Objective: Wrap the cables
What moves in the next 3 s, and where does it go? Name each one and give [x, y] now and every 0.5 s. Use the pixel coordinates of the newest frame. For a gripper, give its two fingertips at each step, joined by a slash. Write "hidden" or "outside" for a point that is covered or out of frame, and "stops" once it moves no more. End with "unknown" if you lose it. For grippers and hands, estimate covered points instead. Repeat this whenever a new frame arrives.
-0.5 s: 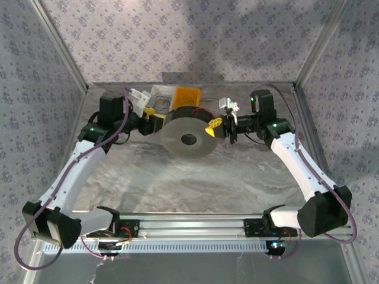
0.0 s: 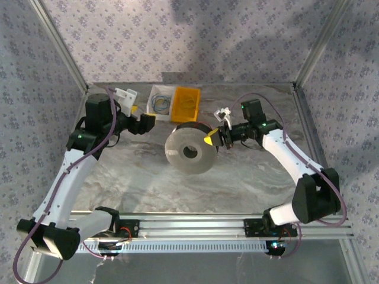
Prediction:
dark gray cable spool: [191, 148] [188, 159] [186, 165] stops
robot's left gripper: [138, 107]/[154, 116] [134, 116]/[154, 122] [130, 119]/[151, 124] [107, 128]/[131, 129] [94, 151]/[115, 145] [103, 142]/[123, 138] [103, 140]/[123, 136]
robot's right gripper: [205, 140]/[205, 140] [197, 150]/[197, 150] [201, 143]/[207, 142] [233, 128]/[250, 122] [248, 142]/[269, 140] [252, 137]/[272, 138] [252, 137]/[272, 137]

